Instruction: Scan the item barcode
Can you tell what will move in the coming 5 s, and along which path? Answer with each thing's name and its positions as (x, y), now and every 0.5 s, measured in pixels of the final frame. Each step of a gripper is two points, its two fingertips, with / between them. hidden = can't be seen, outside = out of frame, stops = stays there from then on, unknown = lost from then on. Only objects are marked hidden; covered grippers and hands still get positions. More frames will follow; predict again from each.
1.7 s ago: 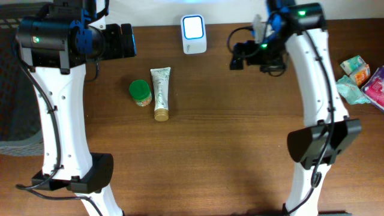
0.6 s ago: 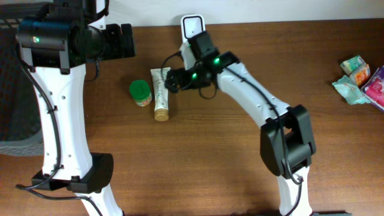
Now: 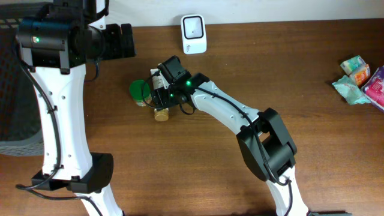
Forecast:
white tube with gold cap: (161, 94) (179, 93) (195, 92) (203, 91) (205, 90) (198, 72) (188, 34) (242, 47) (311, 75) (380, 103) (373, 114)
robot's right gripper: (154, 103)/(174, 95) (171, 102)/(178, 100) (200, 94)/(209, 95) (197, 90)/(213, 90) (207, 92)/(208, 92) (204, 83)/(204, 83) (186, 23)/(186, 23) (217, 22)/(217, 22) (331, 38)/(331, 38) outside (381, 100)/outside

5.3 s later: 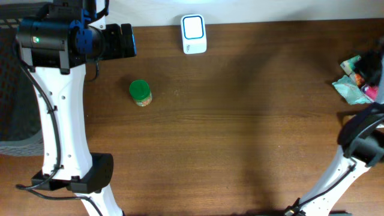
small jar with green lid: (140, 93) (140, 93) (140, 93) (140, 93) (140, 93) (140, 93) (151, 93) (199, 86) (220, 90) stops
robot's left gripper: (93, 48)/(131, 42) (93, 48)/(131, 42) (93, 48)/(131, 42) (93, 44)/(131, 39) (127, 77)/(159, 74) (123, 83)/(152, 79) (140, 95)/(157, 92) (187, 88)/(204, 85) (206, 88)/(232, 84) (141, 45)/(170, 34) (104, 66)/(134, 52)
robot's right gripper: (356, 72)/(365, 79) (221, 52)/(248, 54) (207, 56)/(234, 59) (248, 57)/(274, 63) (265, 55)/(291, 63) (265, 55)/(291, 63) (265, 55)/(291, 63) (265, 55)/(291, 63) (265, 55)/(291, 63) (265, 54)/(291, 63) (232, 57)/(255, 67)

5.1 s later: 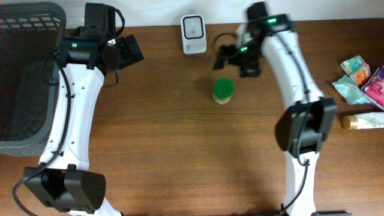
small jar with green lid: (223, 91) (223, 92) (221, 91) (219, 90) (219, 88) (221, 87) (223, 85) (227, 84) stops
robot's right gripper: (214, 69)/(239, 75) (212, 91)/(239, 95) (217, 95)/(234, 87) (211, 93)/(227, 92) (217, 94)/(238, 80) (207, 80)/(233, 87) (215, 82)/(231, 84) (215, 80)/(241, 74) (219, 77)/(246, 76) stops

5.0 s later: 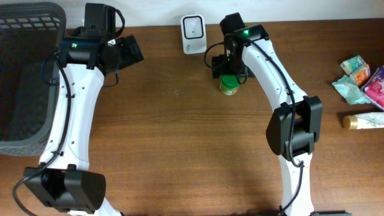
small jar with green lid: (229, 83) (229, 83) (229, 82) (223, 68) (206, 14) (205, 34) (211, 59) (211, 59) (210, 58) stops
robot's right gripper: (219, 75)/(246, 74) (219, 76)/(245, 76) (221, 81)/(241, 82) (218, 66)/(235, 67) (196, 10)/(214, 10) (198, 29)/(216, 29) (213, 48)/(236, 48) (196, 54)/(220, 51) (197, 48)/(223, 45) (195, 47)/(219, 43) (206, 70)/(224, 68)

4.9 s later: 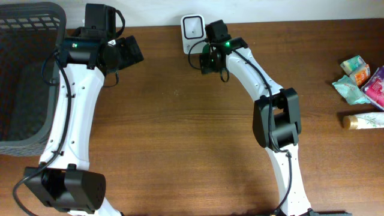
small jar with green lid: (209, 56) (209, 57) (216, 73) (222, 86) (223, 87) (222, 88) (210, 40) hidden (218, 18) (297, 43) (335, 62)
robot's right gripper: (204, 68)/(222, 65) (195, 43)/(218, 40) (203, 50)/(221, 48) (212, 84)/(234, 81) (210, 90)/(230, 76) (215, 96)/(229, 81) (208, 56)/(221, 47) (188, 13)/(203, 5) (196, 14)/(211, 8) (320, 36)/(336, 43) (330, 57)/(345, 68)

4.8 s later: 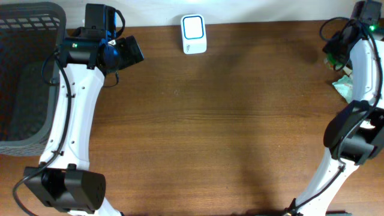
small jar with green lid: (335, 58) (335, 68) (335, 72) stops
robot's right gripper: (331, 49)/(347, 59) (333, 58)/(354, 74) (336, 52)/(370, 71) (297, 135)/(333, 145) (298, 152)/(334, 162) (275, 140)/(306, 139) (264, 138)/(295, 129) (271, 131)/(303, 129) stops

